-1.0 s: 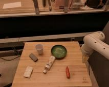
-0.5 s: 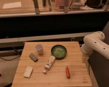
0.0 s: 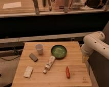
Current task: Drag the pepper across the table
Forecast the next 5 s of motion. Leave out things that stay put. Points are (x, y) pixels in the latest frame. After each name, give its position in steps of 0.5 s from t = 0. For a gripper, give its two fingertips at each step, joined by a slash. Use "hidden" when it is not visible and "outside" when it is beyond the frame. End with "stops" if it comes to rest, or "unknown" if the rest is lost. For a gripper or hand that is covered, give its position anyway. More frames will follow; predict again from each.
robot's right gripper: (84, 63)/(81, 50) (84, 63)/(81, 50) (83, 64)/(80, 51) (81, 67)/(76, 55) (79, 68)/(73, 57) (78, 69)/(71, 58) (77, 71)/(69, 60) (76, 73)/(66, 63) (75, 73)/(66, 64) (75, 74)/(66, 65) (75, 75)/(66, 66)

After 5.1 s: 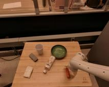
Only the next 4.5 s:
red pepper: (68, 73) (68, 73) (68, 73) (68, 73) (68, 73) (67, 73) (67, 72) (67, 71) (67, 69) (67, 69)
robot's right gripper: (75, 75)/(65, 66) (75, 76)/(65, 67) (75, 75)/(64, 67) (74, 75)/(64, 67) (73, 75)/(64, 68) (71, 74)/(64, 69) (68, 72)/(66, 71) (69, 69)/(68, 68) (68, 69)/(67, 68) (68, 68)/(67, 67)

